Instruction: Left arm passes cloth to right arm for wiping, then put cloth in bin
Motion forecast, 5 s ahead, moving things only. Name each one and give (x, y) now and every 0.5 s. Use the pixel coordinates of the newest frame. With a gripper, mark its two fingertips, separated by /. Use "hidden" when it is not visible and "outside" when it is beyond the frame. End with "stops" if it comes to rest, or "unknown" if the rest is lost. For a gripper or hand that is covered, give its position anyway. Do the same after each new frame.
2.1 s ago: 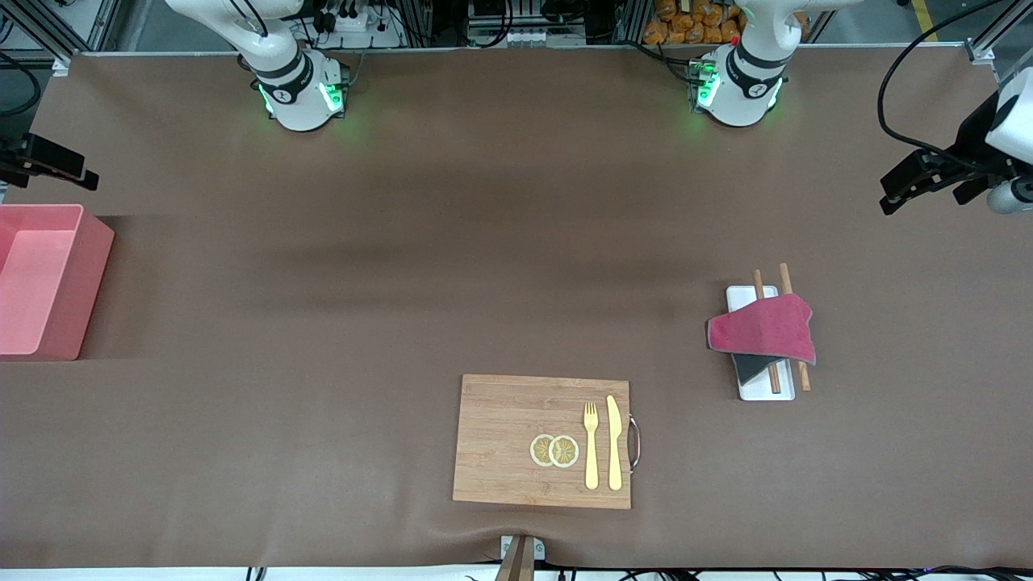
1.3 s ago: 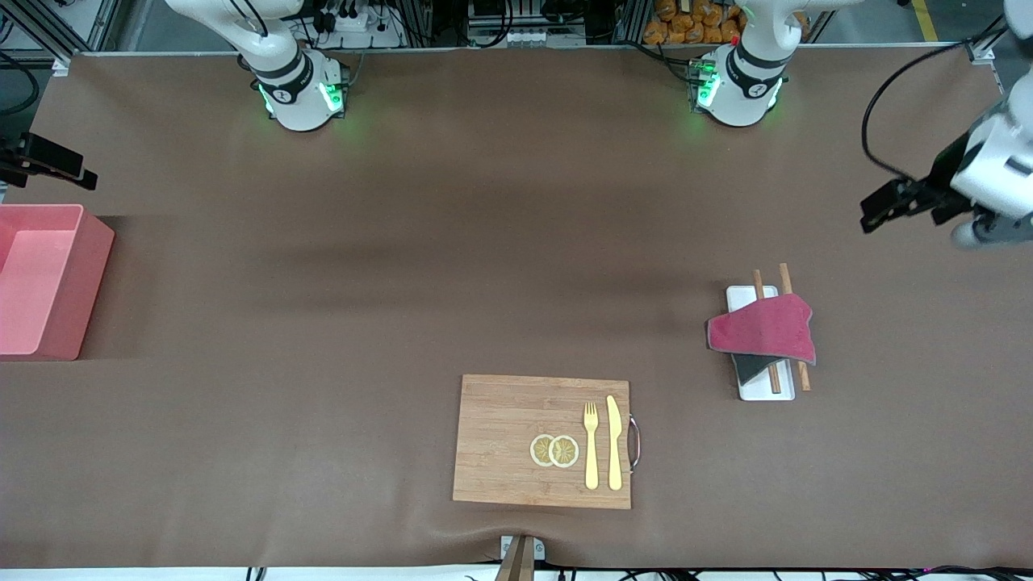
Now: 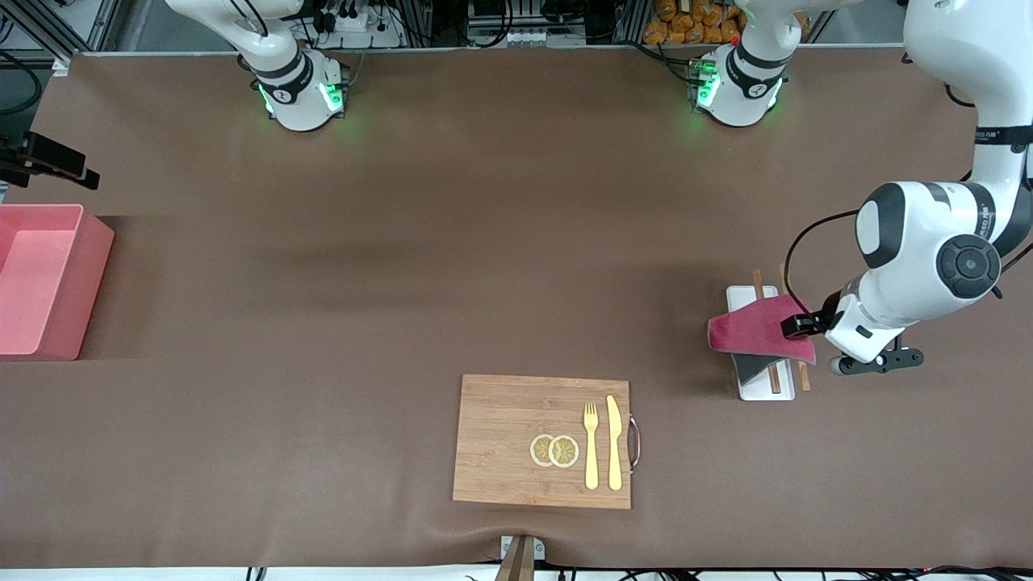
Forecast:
pink and grey cloth: (763, 331) (763, 331) (763, 331) (763, 332) (762, 332) (760, 332) (756, 333) (742, 335) (633, 313) (522, 293) (427, 287)
robot's left gripper: (788, 335)/(826, 329) (786, 336)/(815, 332) (791, 336)/(807, 334) (793, 336)/(803, 335) (793, 337)/(802, 336) (792, 337)/(795, 337) (787, 338)/(789, 338) (748, 339)/(750, 339) (642, 313)/(644, 312) (507, 289)/(508, 289) (421, 284)/(422, 283)
robot's right gripper: (30, 179)/(95, 182) (29, 179)/(94, 182) (23, 204)/(85, 212) (70, 242)/(129, 247) (125, 265)/(178, 268) (157, 262)/(203, 270) (161, 260)/(208, 271) (185, 257)/(228, 274) (212, 254)/(248, 280) (280, 280)/(312, 311) (359, 285)/(388, 322)

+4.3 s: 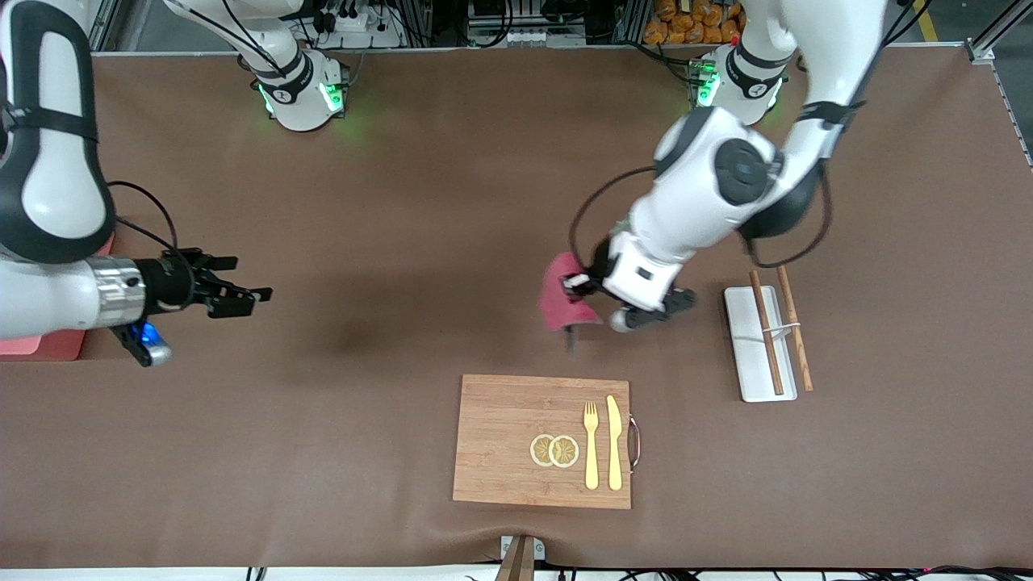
pink and grey cloth: (566, 295) (471, 290) (400, 286) (392, 286) (393, 288) (395, 289) (372, 308) (346, 331) (263, 344) (137, 347) (68, 333)
robot's left gripper: (568, 297)/(570, 297) (451, 285)/(452, 284) (402, 283)/(403, 281) (395, 285)/(395, 283) (396, 287)/(397, 286) (396, 290)/(399, 284) (404, 308)/(416, 275) (502, 298)/(523, 255) (640, 265)/(679, 228) (791, 230)/(847, 214) (844, 211)/(909, 199)
robot's right gripper: (240, 262)/(272, 292) (332, 286)/(363, 321) (371, 284)/(398, 321) (370, 271)/(397, 308) (380, 281)/(397, 306) (384, 295)/(385, 296) (357, 296)/(358, 296) (321, 323)/(322, 324) (190, 356)/(191, 356) (76, 347)/(77, 347) (15, 323)/(16, 323)

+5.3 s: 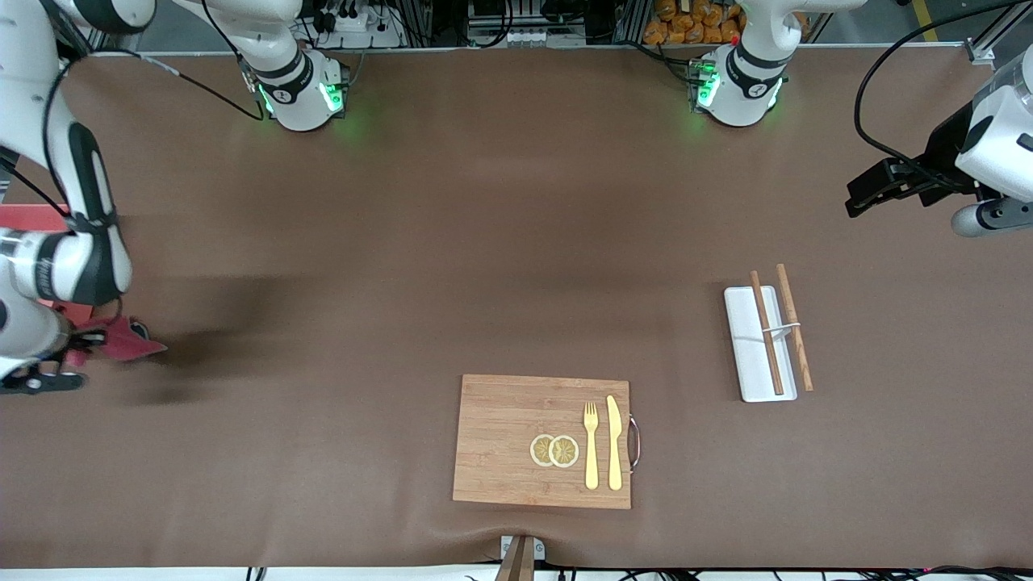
pink and grey cloth: (116, 339) (213, 367) (365, 362) (308, 340) (94, 291) (8, 286) (18, 315) stops
robot's left gripper: (851, 211)/(918, 200) (888, 211)/(956, 202) (881, 199)/(949, 190) stops
robot's right gripper: (71, 339)/(73, 339) (209, 374)/(210, 374) (353, 366)/(354, 367) (293, 339)/(295, 339) (47, 285)/(49, 285) outside outside outside/(28, 310) (6, 271)/(75, 265) (85, 226)/(145, 233) (65, 205)/(128, 210)

